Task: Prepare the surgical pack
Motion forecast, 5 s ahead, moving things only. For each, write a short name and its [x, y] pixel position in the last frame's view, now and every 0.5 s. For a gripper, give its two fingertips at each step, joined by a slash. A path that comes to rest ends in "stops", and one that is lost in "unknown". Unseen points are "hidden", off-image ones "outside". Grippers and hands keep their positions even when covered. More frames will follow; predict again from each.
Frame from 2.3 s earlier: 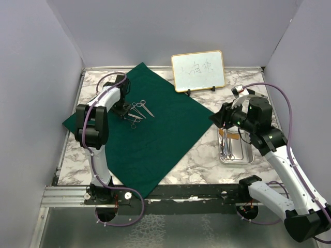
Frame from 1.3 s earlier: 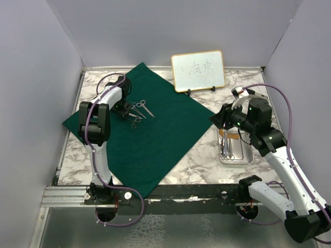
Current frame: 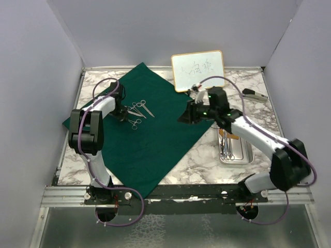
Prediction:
steel ring-handled clamp: [133, 122] [136, 125] [138, 127] stops
robot's left gripper: [126, 119]/[126, 119] [131, 122]/[131, 122] [134, 127]/[134, 127] [133, 129]/[137, 126] [136, 130]/[140, 127] [140, 128]/[142, 125] [140, 128]/[142, 125] [141, 123]/[143, 121] [144, 124]/[146, 121] [131, 122]/[135, 119] [135, 124]/[139, 121]
robot's right gripper: [178, 120]/[181, 118] [150, 118]/[153, 118] [149, 127]/[152, 127] [147, 126]/[150, 127] [147, 125]/[149, 125] [147, 125]/[148, 126] [147, 125]/[148, 126] [147, 125]/[148, 125] [145, 129]/[146, 129] stops

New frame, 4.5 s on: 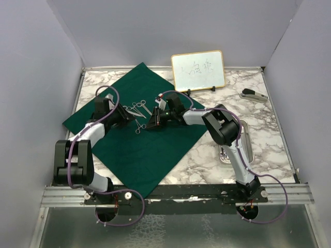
steel ring-handled clamp: [139, 126] [139, 126] [139, 126] [140, 126] [140, 126] [145, 127] [166, 131] [206, 141] [229, 148] [228, 149] [228, 150]
robot's left gripper: [132, 121]/[135, 118] [135, 124]/[138, 121] [137, 122]/[139, 119] [138, 121]/[138, 121] [138, 122]/[138, 122] [137, 122]/[138, 121] [127, 93]/[139, 89] [131, 108]/[143, 105] [132, 106]/[143, 104] [131, 106]/[142, 104] [121, 110]/[133, 105]
robot's right gripper: [145, 129]/[146, 129] [145, 129]/[146, 129] [145, 129]/[146, 129] [146, 128]/[147, 129] [147, 128]/[150, 129] [144, 128]/[144, 128] [182, 128]/[183, 128] [232, 152]/[232, 152] [229, 147]/[230, 147] [233, 142]/[237, 143] [216, 121]/[222, 122]

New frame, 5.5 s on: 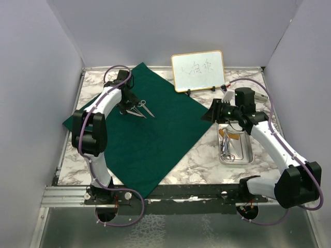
robot's left gripper: [128, 112]/[134, 106] [130, 114]/[133, 110] [130, 114]/[133, 111] [130, 114]/[131, 113] [132, 113]/[132, 113] [133, 113]/[133, 113] [123, 107]/[130, 103] [119, 107]/[124, 105] [119, 107]/[123, 105] [122, 107]/[124, 106] [123, 107]/[125, 106]
robot's right gripper: [202, 118]/[207, 118] [202, 120]/[206, 120] [202, 121]/[206, 121] [202, 121]/[206, 120] [185, 122]/[190, 121] [146, 116]/[149, 117] [141, 119]/[144, 121] [139, 120]/[142, 122] [137, 120]/[138, 122] [135, 119]/[136, 121] [133, 118]/[134, 119]

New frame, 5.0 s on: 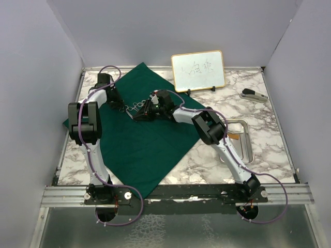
flat steel tweezers: [130, 114] [132, 115] [133, 115] [137, 117] [139, 118] [141, 118] [153, 121] [215, 138] [236, 145] [240, 146] [242, 147]
robot's left gripper: [123, 107]/[125, 106] [123, 107]/[126, 106] [114, 89]/[123, 86] [125, 126]/[132, 119] [135, 122]/[139, 113] [144, 115]/[144, 114] [157, 116]/[157, 116] [226, 129]/[226, 129] [242, 142]/[242, 142] [236, 145]/[240, 145] [221, 142]/[228, 142]
robot's right gripper: [133, 118]/[134, 119] [132, 119]/[132, 120] [135, 118]/[135, 119] [141, 121]/[141, 122] [141, 118]/[141, 119] [143, 120]/[143, 120] [173, 108]/[176, 108] [223, 85]/[231, 83] [227, 94]/[234, 92] [228, 95]/[236, 93] [226, 95]/[234, 93]

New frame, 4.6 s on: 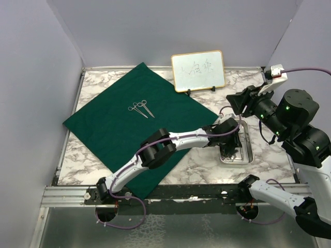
steel surgical scissors: [146, 108] [146, 108] [146, 108] [146, 108] [146, 108] [146, 108] [146, 108] [148, 110] [152, 112] [161, 115] [185, 123]
robot's left gripper: [235, 146]/[240, 146] [203, 131]/[212, 131] [140, 119]/[151, 115] [111, 113]/[121, 107] [106, 112]/[116, 107] [106, 112]/[115, 107] [105, 112]/[115, 107] [122, 117]/[129, 110] [150, 120]/[154, 112] [158, 115]/[158, 115] [183, 120]/[183, 120]
robot's right gripper: [228, 95]/[236, 93] [222, 97]/[229, 95] [191, 103]/[198, 100] [152, 110]/[159, 106] [151, 115]/[154, 113] [151, 118]/[155, 115] [152, 117]/[153, 116] [156, 118]/[157, 117] [159, 122]/[159, 122] [159, 121]/[160, 121] [182, 104]/[191, 100]

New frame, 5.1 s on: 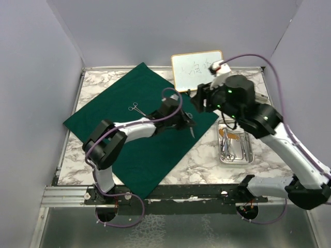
steel surgical scissors: [190, 125] [226, 143] [232, 147] stops
robot's left gripper: [195, 124]/[195, 124] [236, 138]/[236, 138] [233, 144]/[237, 143] [206, 139]/[214, 138] [139, 122]/[147, 117] [131, 113]/[137, 108] [135, 112]/[139, 108] [135, 111]/[139, 108] [136, 110]/[137, 109] stops
robot's right gripper: [192, 99]/[203, 94] [219, 99]/[233, 95] [224, 100]/[239, 96] [219, 96]/[234, 93] [192, 103]/[204, 98] [187, 107]/[198, 102] [188, 109]/[200, 104] [189, 110]/[200, 104] [188, 110]/[200, 104] [186, 112]/[197, 107] [169, 121]/[177, 117]

